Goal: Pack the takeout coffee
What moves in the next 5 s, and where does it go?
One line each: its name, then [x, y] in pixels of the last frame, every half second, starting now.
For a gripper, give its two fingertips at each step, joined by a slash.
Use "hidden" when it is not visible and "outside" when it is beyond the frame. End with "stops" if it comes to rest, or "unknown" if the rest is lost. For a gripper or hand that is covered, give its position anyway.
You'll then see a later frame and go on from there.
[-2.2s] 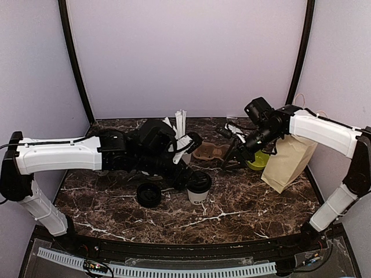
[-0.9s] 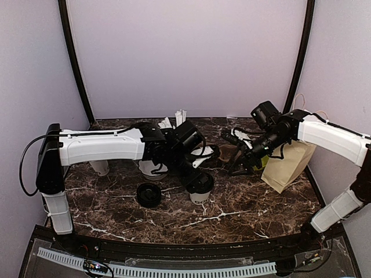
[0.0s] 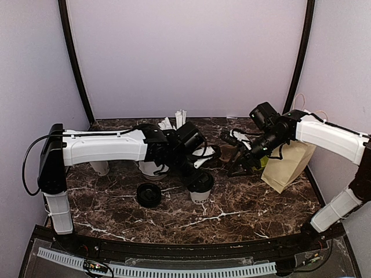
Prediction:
white coffee cup with black lid: [200, 188] [177, 180] [130, 165] [118, 147] [123, 142] [126, 144] stops
robot's left gripper: [196, 173]/[205, 187] [167, 162]/[180, 176] [116, 149]/[132, 156] [109, 135]/[124, 138] [114, 133]/[129, 134] [116, 134]/[132, 135] [113, 126]/[128, 126] [93, 136]/[107, 137] [96, 149]/[104, 150] [98, 150]/[100, 151] [99, 147]/[100, 147]

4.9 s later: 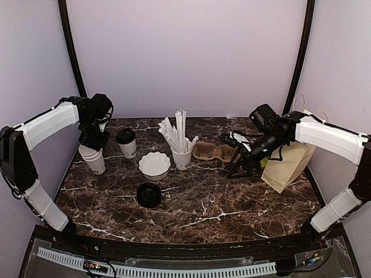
white paper cup: [92, 153] [94, 152] [88, 151] [88, 145] [91, 138] [93, 131] [137, 159] [183, 189] [199, 197] stops
stack of white paper cups: [94, 159] [99, 157] [92, 156] [90, 159] [89, 162] [89, 165] stops
robot's left gripper: [98, 149]/[99, 149] [99, 142]/[99, 142] [96, 141]/[97, 141] [93, 147]/[94, 147] [89, 138]/[89, 138] [95, 122]/[96, 122] [161, 173]/[162, 173] [197, 205]/[197, 206] [203, 203]/[203, 205] [197, 182]/[201, 195] [148, 190]/[155, 206]
robot's right gripper: [229, 177]/[230, 166] [228, 177]/[229, 167] [227, 178]/[228, 167] [226, 178]/[227, 168] [225, 178]/[226, 168] [225, 176]/[226, 165] [233, 178]/[236, 168] [237, 170]/[242, 161] stops

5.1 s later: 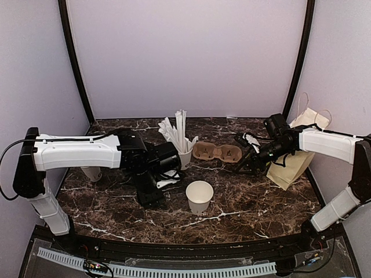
black cup lid: [149, 193] [149, 193] [149, 193] [150, 188] [155, 169] [167, 136] [178, 103] [179, 96] [177, 94] [175, 92] [176, 105]
robot's left gripper: [149, 189]/[156, 206] [153, 192]/[158, 204] [153, 197]/[156, 203] [155, 199]/[156, 201] [161, 178]/[162, 180] [181, 124]/[183, 126] [179, 100]/[180, 100] [177, 90]/[176, 90] [175, 89]/[174, 89] [173, 91]/[173, 91] [173, 91]/[172, 91]
robot's right gripper: [236, 172]/[240, 163] [237, 172]/[240, 163] [237, 173]/[240, 164] [237, 174]/[240, 165] [235, 172]/[237, 163] [218, 125]/[217, 114] [202, 106]/[198, 93] [190, 102]/[191, 89] [181, 108]/[178, 93] [177, 105]/[175, 93] [172, 104]/[173, 95]

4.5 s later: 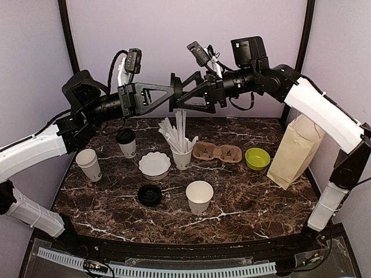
black cup lid: [175, 92] [176, 105] [186, 131] [207, 166] [204, 178] [201, 182] [200, 185] [200, 186] [198, 190] stops
robot's left gripper: [173, 91]/[173, 91] [173, 91]/[172, 91] [142, 102]/[148, 104] [130, 114]/[139, 117] [131, 119]/[141, 122] [132, 121]/[142, 125] [132, 122]/[142, 126] [133, 124]/[142, 128] [133, 124]/[142, 128] [139, 133]/[150, 136] [154, 175]/[162, 173]
robot's right gripper: [177, 105]/[175, 93] [172, 104]/[173, 95] [190, 142]/[189, 126] [215, 175]/[209, 159] [212, 186]/[205, 169] [208, 189]/[202, 173] [209, 192]/[203, 177] [208, 193]/[202, 177] [207, 197]/[200, 179] [210, 198]/[202, 175] [220, 181]/[223, 168]

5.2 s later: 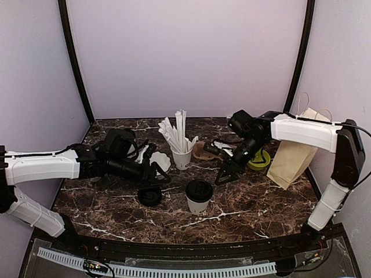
robot's left gripper: [162, 184]/[170, 181] [176, 192]/[182, 189] [183, 192]/[188, 189] [182, 194]/[187, 191] [183, 195]/[186, 193] [181, 192]/[186, 190] [179, 187]/[185, 186] [175, 179]/[183, 177] [176, 199]/[186, 196] [183, 197]/[193, 194] [179, 189]/[188, 185]
robot's right gripper: [217, 183]/[220, 176] [212, 184]/[215, 180] [211, 184]/[214, 181] [211, 187]/[214, 184] [210, 187]/[213, 186] [210, 188]/[213, 188] [209, 184]/[212, 183] [208, 180]/[212, 177] [205, 172]/[208, 169] [207, 184]/[209, 181] [211, 187]/[213, 185]

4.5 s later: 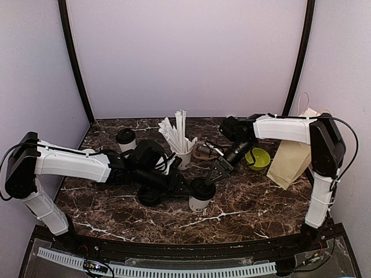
stack of black lids: [150, 196] [150, 196] [150, 196] [150, 196] [150, 196] [150, 196] [150, 196] [125, 190] [117, 188] stops
robot's left gripper: [184, 196]/[193, 193] [178, 188]/[188, 185] [177, 188]/[186, 185] [175, 188]/[184, 185] [175, 188]/[184, 185] [175, 188]/[184, 185] [175, 188]/[184, 186] [160, 204]/[168, 203] [166, 190]/[174, 190] [167, 174]/[176, 177] [159, 153]/[175, 167]
robot's right gripper: [207, 184]/[209, 181] [211, 187]/[214, 185] [212, 187]/[215, 184] [212, 183]/[216, 181] [212, 181]/[216, 179] [210, 180]/[213, 179] [209, 182]/[213, 181] [209, 182]/[213, 183] [211, 180]/[215, 179] [215, 175]/[218, 171] [221, 177]/[222, 160]

